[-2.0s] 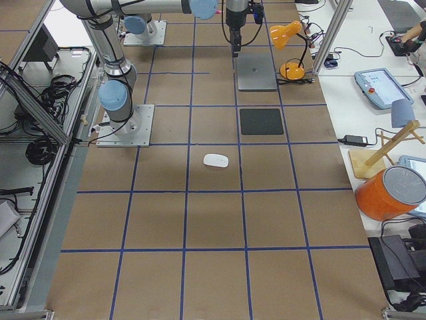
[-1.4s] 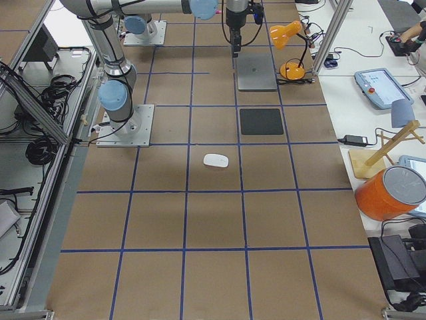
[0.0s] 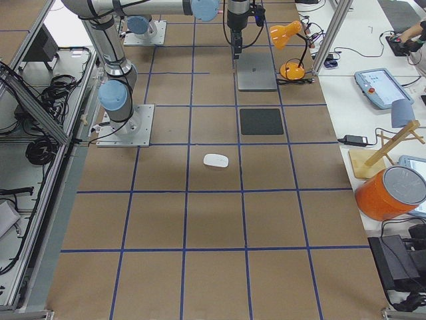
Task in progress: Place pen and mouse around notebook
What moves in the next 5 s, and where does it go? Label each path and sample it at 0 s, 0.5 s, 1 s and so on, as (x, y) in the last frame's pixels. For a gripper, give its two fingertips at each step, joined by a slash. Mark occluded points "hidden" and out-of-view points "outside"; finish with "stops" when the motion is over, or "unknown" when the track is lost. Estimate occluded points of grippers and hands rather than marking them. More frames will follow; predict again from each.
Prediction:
white computer mouse: (216, 160) (216, 160) (216, 160) (216, 160) (216, 160) (216, 160) (216, 160) (219, 159) (223, 156) (241, 130) (248, 123)
robot's left gripper: outside outside outside outside outside/(217, 2) outside/(216, 6) (215, 4)/(215, 11) (214, 8)/(215, 14) stops
robot's right gripper: (234, 45)/(236, 58) (233, 47)/(235, 61) (230, 66)/(231, 82) (229, 109)/(229, 126) (224, 143)/(224, 160) (220, 148)/(219, 165) (219, 152)/(218, 168) (218, 156)/(218, 167) (226, 151)/(226, 163) (243, 125)/(245, 135) (255, 115)/(258, 125)

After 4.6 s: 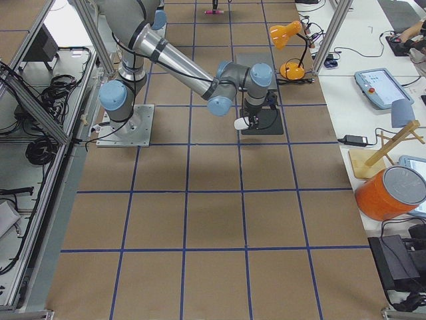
white computer mouse: (246, 123) (249, 123) (253, 122) (256, 122) stops
pink pen: (214, 12) (220, 13) (226, 13) (232, 14) (230, 29) (228, 43) (226, 57) (226, 66) (225, 68) stops
robot's left gripper: (214, 11)/(214, 14) (217, 8)/(217, 10) (225, 6)/(225, 8) (231, 14)/(232, 15) (232, 29)/(233, 30) (229, 41)/(232, 43) (228, 54)/(230, 55) (226, 66)/(229, 66) (225, 69)/(227, 69) stops
robot's right gripper: (246, 119)/(250, 129) (257, 115)/(260, 125) (257, 117)/(260, 127) (263, 111)/(268, 125) (265, 81)/(271, 96) (246, 45)/(250, 59) (240, 47)/(243, 61) stops

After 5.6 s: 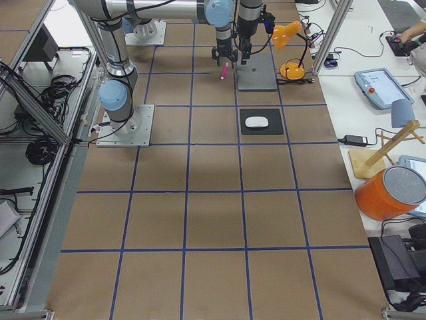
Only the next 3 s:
robot's left gripper: (221, 66)/(231, 67) (227, 53)/(238, 57) (232, 32)/(239, 39) (235, 10)/(235, 19) outside/(220, 2) outside outside

